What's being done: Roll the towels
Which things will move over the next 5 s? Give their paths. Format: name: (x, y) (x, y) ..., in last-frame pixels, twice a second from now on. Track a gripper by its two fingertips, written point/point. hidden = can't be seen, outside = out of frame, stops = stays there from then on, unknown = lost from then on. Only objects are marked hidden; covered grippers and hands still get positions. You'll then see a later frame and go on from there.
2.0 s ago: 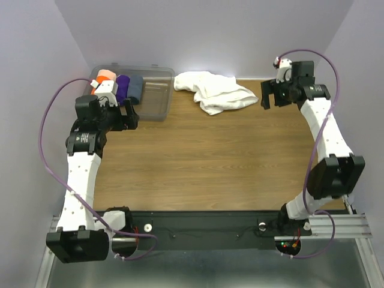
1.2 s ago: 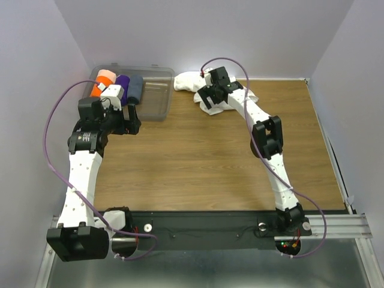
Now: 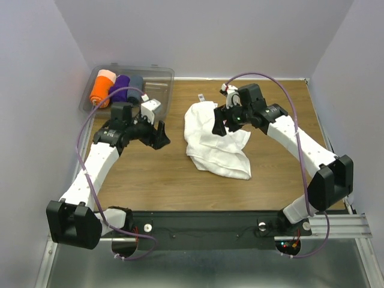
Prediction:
white towel: (215, 142) (215, 142) (215, 142) (216, 142) (217, 142) (217, 142) (218, 141) (219, 140) (236, 122) (243, 118) (234, 132)
robot's left gripper: (159, 133)/(170, 141) (164, 137)/(175, 144) (174, 147)/(184, 153) (185, 153)/(191, 158) (190, 152)/(190, 152) (190, 150)/(191, 150) (187, 147)/(190, 149) (189, 144)/(190, 144) (183, 128)/(183, 128) (167, 88)/(167, 88) (166, 118)/(166, 118)
robot's right gripper: (212, 131)/(224, 125) (206, 137)/(217, 133) (219, 128)/(219, 128) (226, 120)/(226, 120) (215, 141)/(223, 137) (216, 148)/(218, 146) (221, 137)/(221, 137) (230, 126)/(230, 126) (272, 95)/(272, 95) (337, 54)/(337, 54) (326, 97)/(326, 97)

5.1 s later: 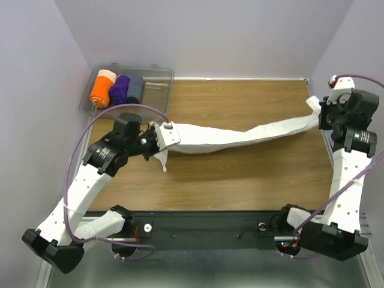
white towel: (231, 136) (230, 162) (229, 172) (228, 172) (226, 173) stops
robot's left gripper: (165, 145)/(165, 145) (168, 190)/(167, 192) (166, 157)/(168, 165) (165, 153)/(167, 156) (150, 161)/(151, 163) (149, 156)/(152, 161) (149, 157)/(154, 162) (149, 158)/(153, 162) (151, 148)/(155, 153) (147, 140)/(151, 142) (136, 130)/(143, 132)
robot's right gripper: (325, 115)/(325, 115) (309, 170)/(311, 169) (300, 147)/(311, 142) (282, 152)/(288, 150) (270, 164)/(276, 161) (281, 159)/(288, 154) (293, 187)/(301, 181) (321, 197)/(331, 190) (319, 163)/(330, 158) (306, 149)/(315, 147) (298, 136)/(311, 135)

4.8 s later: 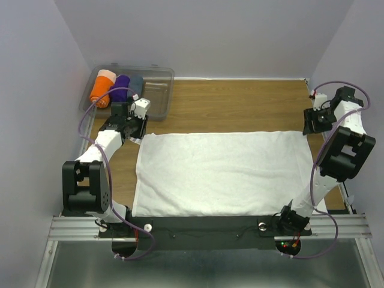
robot's left gripper: (140, 130)/(146, 132) (141, 133)/(147, 135) (140, 137)/(149, 138) (139, 137)/(148, 137) (139, 138)/(148, 138) (142, 142)/(150, 141) (141, 134)/(148, 132) (141, 135)/(149, 133) (143, 135)/(149, 134) (147, 135)/(148, 135) (135, 121)/(137, 121)
robot's right gripper: (304, 134)/(314, 133) (300, 131)/(315, 131) (299, 134)/(311, 135) (298, 134)/(309, 136) (301, 134)/(301, 134) (300, 132)/(300, 132) (299, 132)/(299, 132) (299, 133)/(299, 133) (299, 133)/(299, 133) (300, 132)/(300, 132) (303, 120)/(303, 120)

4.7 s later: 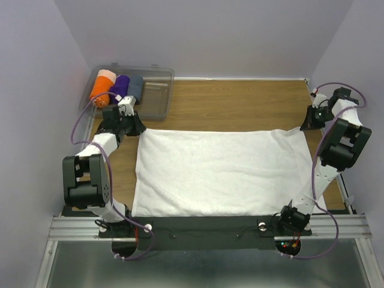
white towel: (225, 173) (220, 164) (216, 154) (212, 147) (212, 155) (212, 158) (211, 159) (211, 160) (209, 162) stops
robot's left gripper: (143, 127)/(145, 127) (129, 119)/(131, 119) (127, 103)/(129, 103) (128, 113)/(130, 113) (125, 128)/(127, 129) (126, 149)/(127, 150) (126, 161)/(127, 162) (123, 150)/(125, 151) (119, 160)/(120, 162) (121, 172)/(122, 173) (120, 167)/(121, 168)
robot's right gripper: (301, 129)/(301, 129) (302, 118)/(302, 118) (304, 105)/(304, 105) (299, 117)/(299, 117) (305, 126)/(305, 126) (302, 148)/(302, 148) (300, 154)/(300, 154) (306, 142)/(306, 142) (302, 157)/(302, 157) (298, 167)/(298, 167) (300, 160)/(300, 160)

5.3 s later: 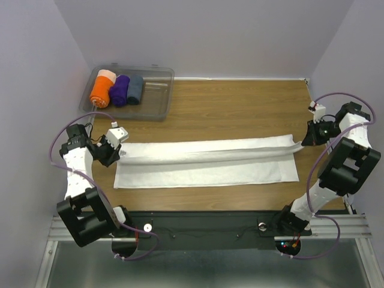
white towel: (207, 163) (207, 164) (207, 164) (206, 164) (206, 164) (205, 163) (203, 157) (202, 148) stops
robot's left gripper: (118, 156)/(119, 157) (117, 162)/(118, 164) (120, 178)/(121, 180) (119, 177)/(121, 180) (113, 155)/(119, 163) (134, 156)/(138, 160) (133, 143)/(136, 145) (125, 132)/(131, 137) (122, 151)/(128, 155) (112, 152)/(118, 160) (112, 148)/(118, 156)
robot's right gripper: (304, 146)/(304, 146) (302, 151)/(302, 151) (299, 162)/(299, 162) (296, 167)/(301, 165) (304, 142)/(312, 138) (275, 160)/(280, 158) (270, 154)/(276, 152) (272, 139)/(278, 136) (286, 145)/(294, 136) (295, 151)/(300, 141) (293, 152)/(295, 141)

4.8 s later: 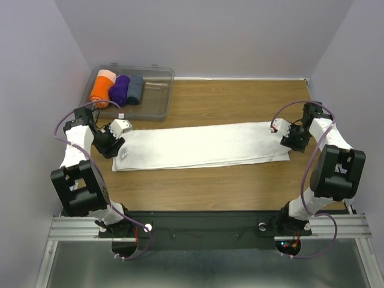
robot's left gripper: (112, 147)/(117, 155) (112, 147)/(119, 157) (112, 154)/(114, 164) (118, 167)/(117, 178) (122, 163)/(121, 174) (122, 166)/(122, 171) (119, 155)/(119, 155) (110, 144)/(110, 144) (105, 144)/(105, 144) (106, 152)/(106, 152) (110, 164)/(110, 164)
robot's right gripper: (294, 150)/(297, 139) (290, 153)/(292, 142) (289, 150)/(289, 150) (290, 145)/(290, 145) (290, 145)/(290, 145) (290, 145)/(290, 145) (291, 140)/(291, 140) (290, 135)/(290, 135) (289, 136)/(290, 136) (285, 149)/(285, 149) (281, 153)/(281, 153)

